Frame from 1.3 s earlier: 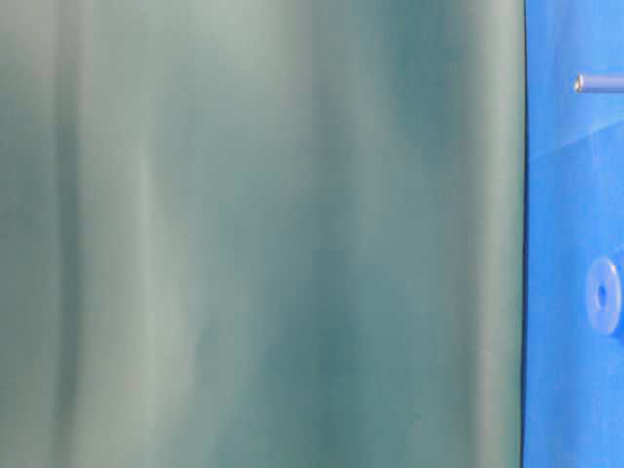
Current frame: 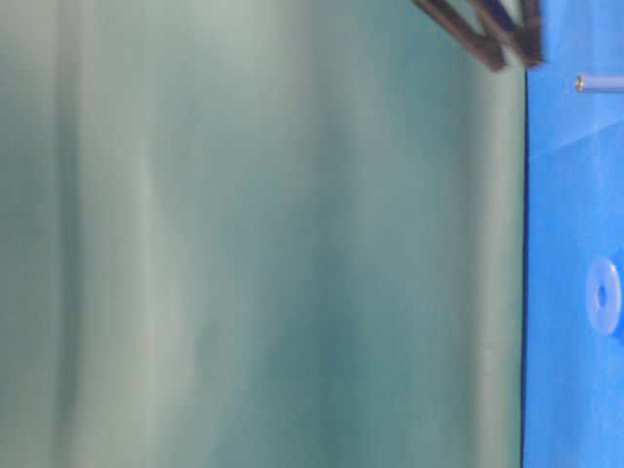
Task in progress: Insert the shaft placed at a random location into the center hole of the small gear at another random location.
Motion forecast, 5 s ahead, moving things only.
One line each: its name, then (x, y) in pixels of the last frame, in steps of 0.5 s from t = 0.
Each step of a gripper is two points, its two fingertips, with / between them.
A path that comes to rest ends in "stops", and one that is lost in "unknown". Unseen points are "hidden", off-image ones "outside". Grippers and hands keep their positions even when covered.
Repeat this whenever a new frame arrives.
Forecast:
light blue shaft with metal tip: (608, 84) (608, 84) (608, 84) (592, 98) (551, 131) (510, 165) (499, 218) (508, 284) (545, 298) (579, 298) hidden
black robot gripper: (535, 64)/(499, 68) (558, 78)/(531, 81) (580, 91)/(562, 93) (575, 113)/(563, 115) (529, 148)/(520, 149) (483, 183)/(476, 184) (471, 237)/(465, 237) (481, 302)/(474, 301) (516, 318)/(509, 316) (552, 321)/(544, 317) (578, 320)/(569, 316)

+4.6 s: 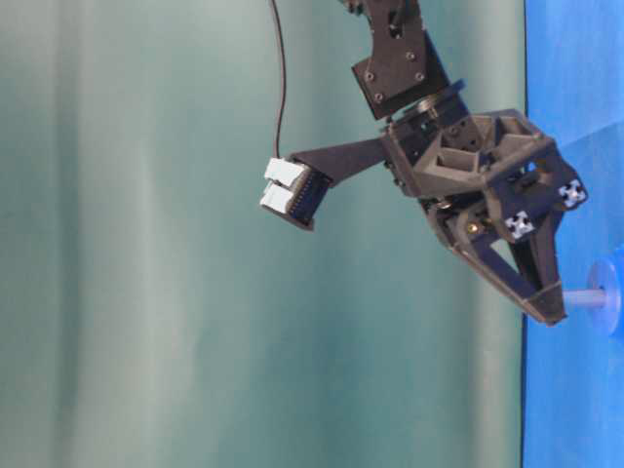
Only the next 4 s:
light blue shaft with metal tip: (584, 298) hidden hidden hidden hidden (614, 301) stops
black robot gripper: (558, 321)/(549, 317) (583, 320)/(574, 316) (598, 319)/(589, 315) (603, 322)/(580, 311) (606, 326)/(563, 306) (440, 320)/(433, 312) (367, 303)/(364, 297) (364, 209)/(358, 207) (368, 118)/(351, 130)

